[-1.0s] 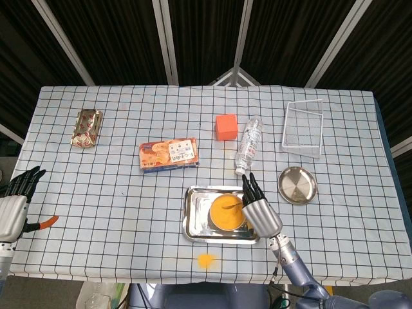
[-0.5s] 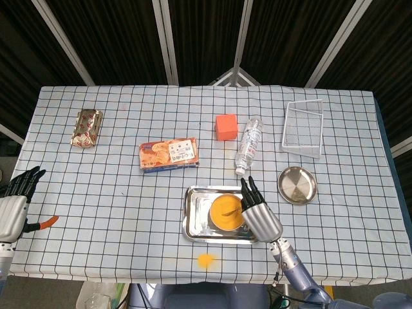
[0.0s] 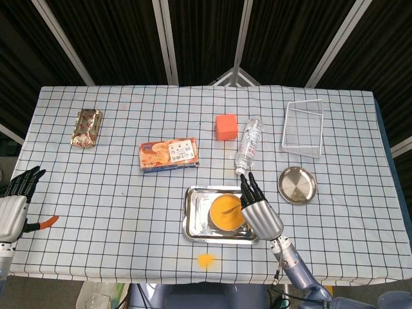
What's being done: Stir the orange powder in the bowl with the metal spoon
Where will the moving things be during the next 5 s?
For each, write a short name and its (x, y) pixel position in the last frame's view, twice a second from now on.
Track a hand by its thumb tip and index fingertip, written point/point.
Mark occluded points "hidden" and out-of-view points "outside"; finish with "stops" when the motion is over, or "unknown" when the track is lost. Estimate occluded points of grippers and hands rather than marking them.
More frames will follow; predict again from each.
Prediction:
metal spoon: (238, 207) (244, 209) (245, 214) (246, 213) (243, 209) (243, 206) (242, 208) (242, 206) (245, 204) (246, 207) (251, 202)
right robot hand: (247, 205)/(243, 197) (253, 207)/(248, 200) (254, 212)/(250, 204) (255, 210)/(251, 203) (252, 205)/(248, 198) (252, 203)/(248, 195) (251, 204)/(247, 196) (249, 202)/(245, 194) (251, 199)/(247, 191) (253, 202)/(248, 193) (260, 199)/(256, 190)

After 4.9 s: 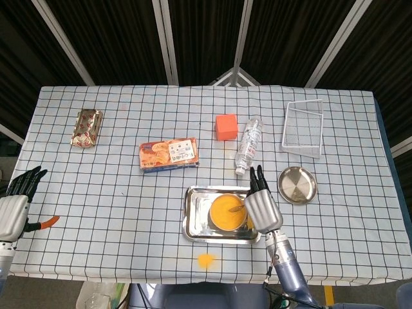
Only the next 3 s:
metal spoon: (245, 205) (274, 190) (305, 184) (305, 186) stops
right robot hand: (254, 201)/(249, 193) (285, 187)/(281, 178) (319, 183)/(317, 175) (320, 186)/(319, 177) (324, 189)/(322, 171) (332, 197)/(328, 169) (339, 205)/(333, 172)

